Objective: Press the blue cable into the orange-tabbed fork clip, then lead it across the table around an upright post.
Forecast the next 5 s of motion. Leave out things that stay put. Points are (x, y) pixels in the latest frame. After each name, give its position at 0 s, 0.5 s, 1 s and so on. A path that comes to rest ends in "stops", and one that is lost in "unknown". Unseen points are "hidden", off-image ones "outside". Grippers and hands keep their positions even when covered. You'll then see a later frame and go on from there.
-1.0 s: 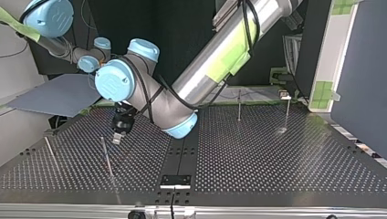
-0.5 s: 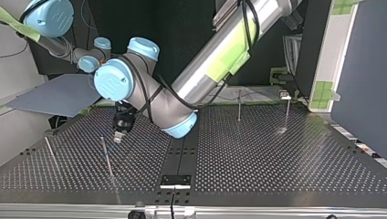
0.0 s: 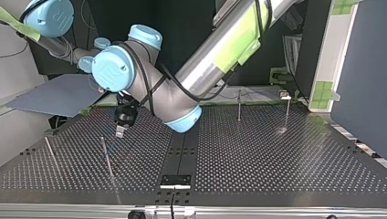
robot's left gripper: (123, 130) (123, 137) (121, 138) (125, 136) (136, 126) (148, 115) (156, 104) (164, 92) (175, 79) (188, 67) (197, 56)

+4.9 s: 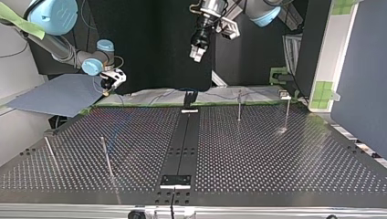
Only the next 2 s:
robot's left gripper: (195, 58) (204, 50) stops

